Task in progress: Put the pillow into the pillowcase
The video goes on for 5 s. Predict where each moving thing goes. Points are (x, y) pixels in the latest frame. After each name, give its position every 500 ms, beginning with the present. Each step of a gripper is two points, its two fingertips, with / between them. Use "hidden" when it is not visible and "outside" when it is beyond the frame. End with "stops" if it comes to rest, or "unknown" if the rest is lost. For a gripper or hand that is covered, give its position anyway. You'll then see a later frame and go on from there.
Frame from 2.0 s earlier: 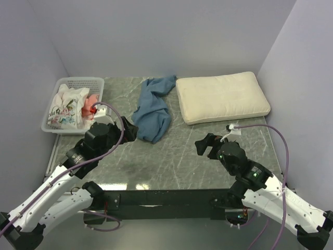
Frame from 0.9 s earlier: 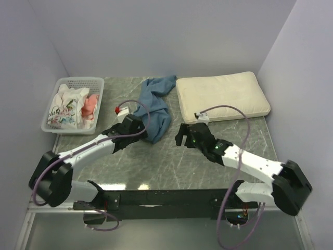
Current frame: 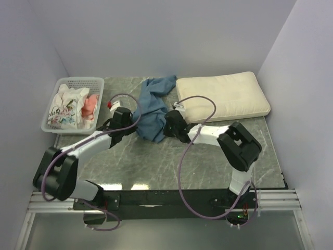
blue pillowcase: (153, 109) (129, 115) (132, 116) (127, 73) (128, 123) (129, 128) (136, 128) (143, 125) (144, 119) (150, 107) (160, 93)
robot's left gripper: (135, 125)/(135, 125) (108, 88)/(108, 88) (114, 77)/(114, 77) (96, 50)/(96, 50) (118, 135)/(131, 128) (100, 147)/(108, 133) (111, 142)/(120, 131) (128, 161)/(138, 154) (134, 162)/(135, 162) (97, 91)/(97, 91) (93, 59)/(93, 59)
robot's right gripper: (165, 130)/(165, 130) (180, 93)/(180, 93) (185, 89)/(185, 89) (198, 75)/(200, 75) (172, 148)/(181, 147) (160, 161)/(169, 161) (189, 131)/(189, 131) (190, 128)/(190, 128) (189, 125)/(189, 125) (218, 73)/(218, 73) (238, 50)/(238, 50)

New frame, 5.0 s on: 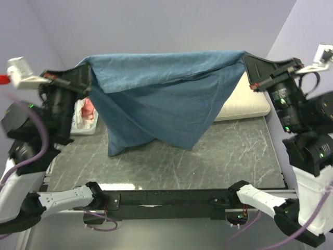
blue pillowcase: (161, 94) (136, 69) (125, 62) (136, 103) (139, 117) stops
cream pillow: (222, 98) (222, 98) (222, 98) (222, 98) (222, 98) (222, 98) (222, 98) (206, 112) (213, 131) (216, 143) (216, 151)
robot's left gripper: (90, 61)/(90, 61) (117, 15)/(117, 15) (54, 15)/(54, 15) (100, 143)/(101, 140) (101, 142)/(108, 131) (126, 136)/(138, 128) (133, 130)/(144, 123) (154, 122)/(167, 116) (171, 123)/(177, 121) (176, 122)/(177, 122) (174, 138)/(176, 138)
robot's right gripper: (241, 51)/(241, 51) (174, 33)/(174, 33) (199, 28)/(199, 28) (184, 135)/(184, 135) (184, 135)/(196, 138) (184, 105)/(200, 109) (194, 112)/(194, 112) (183, 123)/(183, 123) (186, 132)/(186, 132) (175, 138)/(175, 138) (173, 132)/(187, 132)

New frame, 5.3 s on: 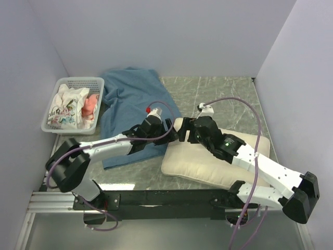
cream pillow: (216, 156) (217, 158) (219, 153) (224, 148) (230, 150) (232, 151) (233, 151) (233, 151) (231, 155) (228, 160) (223, 162)
robot's left gripper: (167, 139)/(179, 136) (134, 137)/(147, 129) (140, 137)/(154, 133) (156, 143)/(169, 146) (161, 146)/(172, 153) (161, 147)/(173, 154) (161, 147)/(172, 155) (162, 148)/(170, 154) (167, 144)/(167, 144) (174, 122)/(174, 122) (174, 123)/(174, 123)
robot's right gripper: (178, 132)/(193, 132) (168, 136)/(185, 133) (186, 131)/(186, 131) (200, 118)/(200, 118) (206, 119)/(206, 119) (208, 120)/(208, 120) (208, 122)/(208, 122) (208, 123)/(208, 123) (207, 126)/(207, 126) (193, 148)/(193, 148) (182, 161)/(182, 161)

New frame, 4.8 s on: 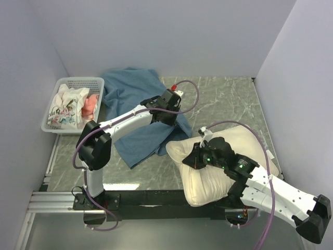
cream pillow: (223, 164) (223, 158) (223, 154) (222, 157) (229, 154) (226, 154) (222, 153) (217, 151) stops
robot's left gripper: (174, 123)/(174, 123) (171, 124)/(171, 124) (174, 124)/(174, 124) (177, 124)/(177, 124) (178, 121)/(179, 122) (182, 122)/(182, 122) (178, 128)/(178, 129) (179, 139)/(180, 140) (146, 137)/(160, 137) (158, 152)/(166, 152) (160, 151)/(171, 148)
robot's right gripper: (183, 161)/(183, 161) (183, 148)/(183, 148) (180, 142)/(180, 142) (185, 140)/(185, 140) (190, 145)/(190, 145) (184, 157)/(184, 157) (181, 137)/(181, 137) (180, 133)/(180, 133) (181, 131)/(181, 131) (179, 132)/(179, 132) (179, 132)/(179, 132)

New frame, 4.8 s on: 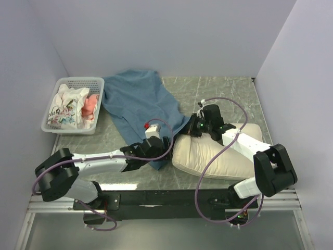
cream pillow: (218, 150) (218, 150) (218, 150) (221, 147) (223, 143) (221, 143) (221, 137) (222, 138) (223, 140) (223, 139) (213, 138)
robot's left gripper: (162, 153)/(174, 152) (162, 140)/(164, 140) (165, 145)/(169, 145) (165, 150)/(179, 147) (167, 142)/(175, 140) (165, 138)/(165, 138) (174, 152)/(174, 152) (185, 151)/(185, 151) (185, 154)/(185, 154) (182, 150)/(182, 150) (186, 145)/(186, 145)
robot's right gripper: (179, 132)/(179, 132) (178, 132)/(178, 132) (178, 131)/(178, 131) (181, 130)/(181, 130) (183, 127)/(183, 127) (181, 129)/(181, 129) (188, 115)/(188, 115) (186, 111)/(190, 118) (192, 117)/(203, 126) (196, 137)/(210, 142) (183, 135)/(183, 135)

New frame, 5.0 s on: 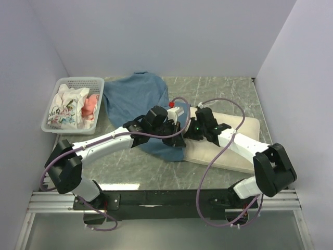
blue pillowcase: (146, 116) (145, 112) (143, 113) (144, 114) (144, 114) (146, 119) (148, 123) (146, 123) stops
cream pillow: (213, 138) (207, 135) (203, 136) (202, 135) (200, 134) (201, 134) (201, 134) (199, 136) (199, 136) (200, 136) (198, 139)
robot's left gripper: (185, 146)/(185, 146) (177, 155)/(177, 155) (166, 148)/(170, 149) (144, 156)/(150, 156) (147, 157)/(158, 158) (164, 155)/(164, 155) (178, 179)/(179, 180) (168, 156)/(175, 162) (162, 109)/(176, 108) (169, 115)/(175, 117) (174, 113)/(174, 113)
robot's right gripper: (184, 136)/(184, 136) (182, 121)/(182, 121) (178, 128)/(178, 128) (178, 125)/(178, 125) (178, 124)/(178, 124) (178, 124)/(178, 124) (179, 123)/(179, 123) (174, 130)/(182, 134) (204, 119)/(218, 127) (204, 122)/(219, 129) (204, 127)/(204, 127)

